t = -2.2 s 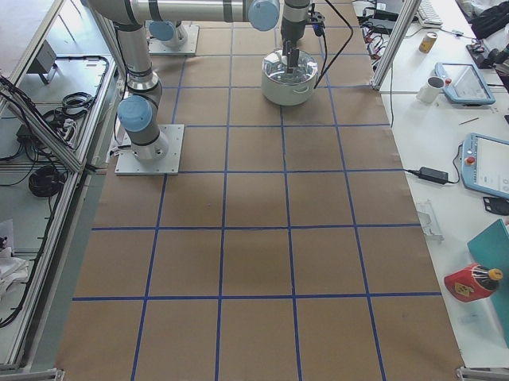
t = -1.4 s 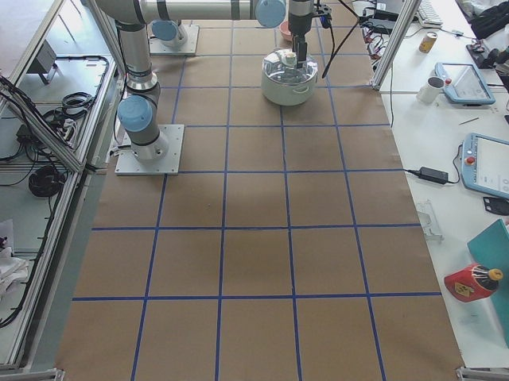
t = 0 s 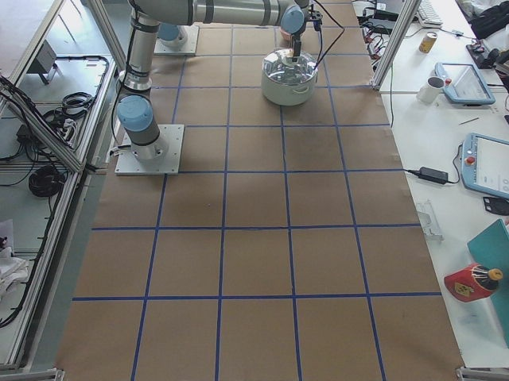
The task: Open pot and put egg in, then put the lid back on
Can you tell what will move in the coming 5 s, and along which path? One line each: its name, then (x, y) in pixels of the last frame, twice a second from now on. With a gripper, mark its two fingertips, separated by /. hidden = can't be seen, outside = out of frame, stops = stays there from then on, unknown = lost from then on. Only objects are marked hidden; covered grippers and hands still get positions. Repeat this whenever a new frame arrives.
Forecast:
glass pot lid: (289, 67) (290, 64) (290, 62) (291, 61) (294, 62) (299, 74) (300, 81) (300, 84) stops
robot's left gripper: (299, 2)/(302, 12) (300, 12)/(301, 21) (300, 17)/(301, 26) (299, 24)/(300, 33) (296, 28)/(297, 37) (293, 31)/(295, 40) (294, 33)/(295, 42) stops
robot's right gripper: (293, 48)/(295, 62) (290, 54)/(291, 66) (289, 54)/(290, 62) (291, 46)/(292, 54) (294, 54)/(296, 62) (299, 66)/(302, 75) (299, 71)/(302, 80) stops

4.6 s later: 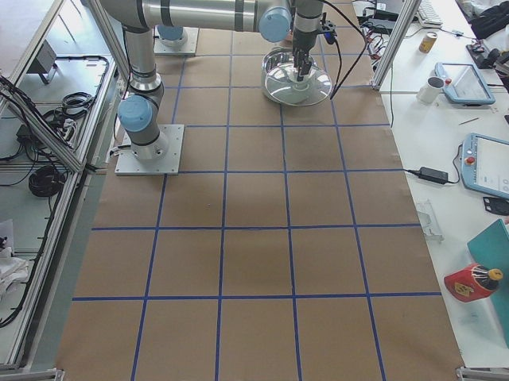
robot's left gripper: (296, 36)/(296, 41) (296, 35)/(297, 40) (298, 25)/(298, 30) (297, 16)/(298, 21) (295, 28)/(295, 33) (294, 52)/(293, 57) (291, 64)/(291, 70) (290, 70)/(290, 76) (291, 72)/(291, 77) stops

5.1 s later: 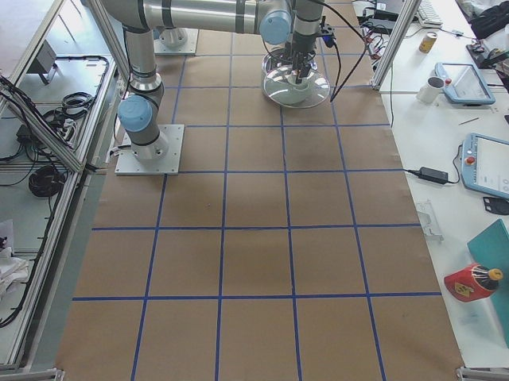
glass pot lid: (297, 87) (297, 87) (297, 87) (296, 87) (296, 87) (297, 86) (297, 80) (294, 64) stops
robot's left gripper: (290, 75)/(291, 81) (290, 76)/(291, 82) (290, 77)/(291, 83) (290, 75)/(292, 83) (292, 70)/(294, 79) (297, 50)/(299, 60) (301, 11)/(302, 20) outside outside outside outside
robot's right gripper: (295, 75)/(298, 84) (295, 75)/(298, 84) (295, 75)/(298, 84) (294, 75)/(298, 84) (294, 75)/(298, 84) (295, 75)/(298, 84) (296, 72)/(299, 80) (292, 54)/(296, 62) (291, 47)/(293, 54) (291, 49)/(293, 57) (291, 53)/(293, 60)

